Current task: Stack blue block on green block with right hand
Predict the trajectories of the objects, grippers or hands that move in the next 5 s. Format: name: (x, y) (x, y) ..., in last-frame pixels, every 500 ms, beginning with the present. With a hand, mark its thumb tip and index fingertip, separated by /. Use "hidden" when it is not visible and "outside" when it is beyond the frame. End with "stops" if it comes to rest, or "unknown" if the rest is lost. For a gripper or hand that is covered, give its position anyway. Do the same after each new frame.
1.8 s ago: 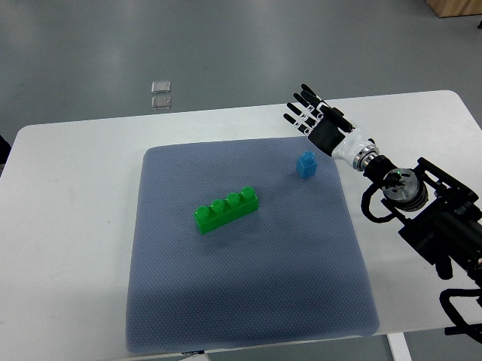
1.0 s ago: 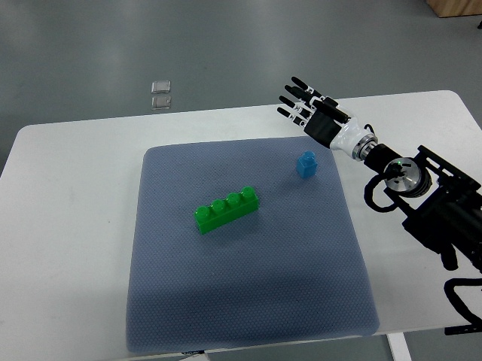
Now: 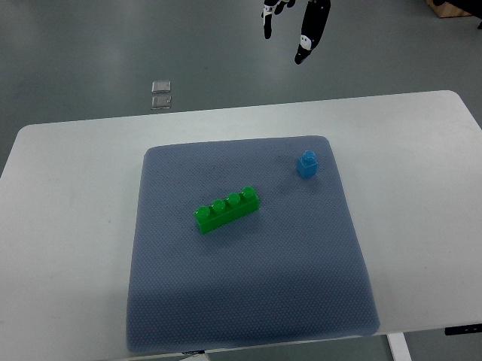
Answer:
blue block: (307, 165) (307, 165) (307, 165) (307, 165) (307, 165) (307, 165) (307, 165) (307, 165) (306, 164) (295, 139) (281, 109)
black and white robot hand: (297, 62)/(267, 37) (310, 95)/(283, 74) (322, 156)/(298, 138) (316, 167)/(295, 147) (310, 170)/(292, 150) (310, 171)/(294, 153) (312, 172)/(297, 156) (311, 172)/(297, 159) (310, 170)/(297, 159) (300, 145)/(284, 136) (288, 115)/(269, 106)

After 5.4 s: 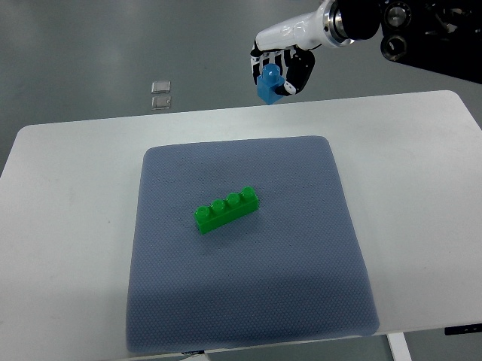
blue block: (270, 84) (220, 131) (223, 163) (226, 176) (226, 187) (229, 193) stops
black and white robot hand: (278, 90)/(256, 82) (228, 137)/(207, 129) (228, 169)/(210, 160) (231, 182)/(214, 172) (231, 192)/(215, 180) (234, 198)/(218, 185) (235, 199)/(220, 185) (235, 201)/(220, 187) (235, 203)/(220, 189) (235, 206)/(220, 194) (232, 209)/(219, 197)

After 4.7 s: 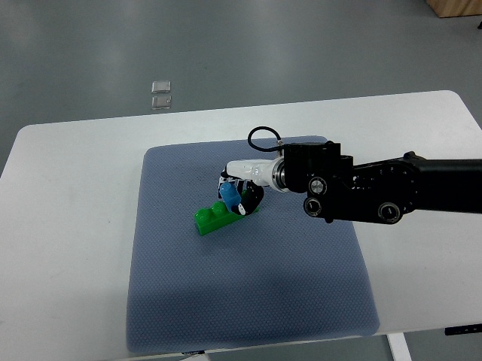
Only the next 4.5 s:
black and white robot hand: (234, 208)/(220, 197) (231, 209)/(218, 196) (232, 210)/(218, 197) (233, 213)/(220, 198) (236, 220)/(219, 198) (236, 208)/(218, 184) (214, 149)/(201, 121) (216, 68)/(214, 46) (319, 62)/(306, 42) (325, 83)/(313, 62)

